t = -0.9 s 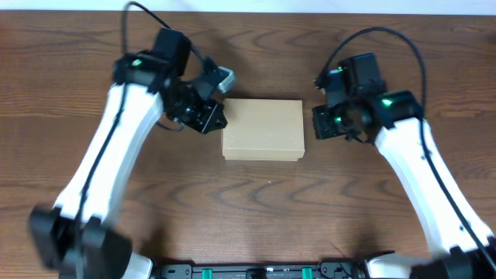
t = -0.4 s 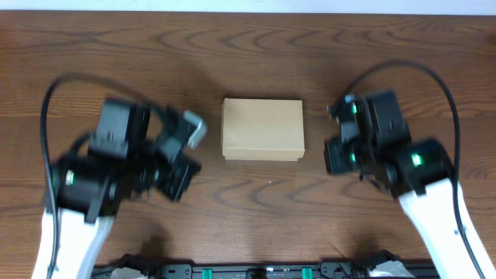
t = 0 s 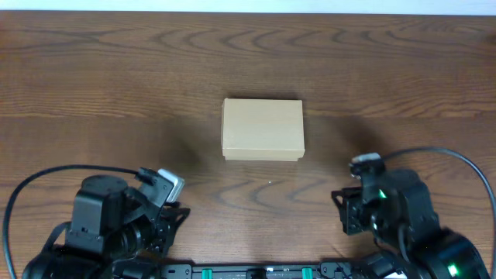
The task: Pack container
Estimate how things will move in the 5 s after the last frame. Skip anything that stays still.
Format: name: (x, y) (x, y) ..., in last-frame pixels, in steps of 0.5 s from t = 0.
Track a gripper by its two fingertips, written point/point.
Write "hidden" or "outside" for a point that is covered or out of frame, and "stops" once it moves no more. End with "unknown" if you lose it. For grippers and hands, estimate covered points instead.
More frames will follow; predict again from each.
robot's left gripper: (181, 205)/(188, 210) (162, 194)/(199, 215) (162, 195)/(198, 216) (135, 178)/(177, 188) (129, 186)/(166, 182) (117, 193)/(153, 184) stops
robot's right gripper: (332, 194)/(341, 192) (317, 200)/(354, 194) (316, 201)/(353, 195) (316, 201)/(353, 195) (316, 201)/(353, 195) (316, 201)/(353, 195) (316, 201)/(353, 195) (316, 201)/(353, 195) (322, 194)/(361, 186) (309, 194)/(344, 182) (303, 199)/(335, 185)

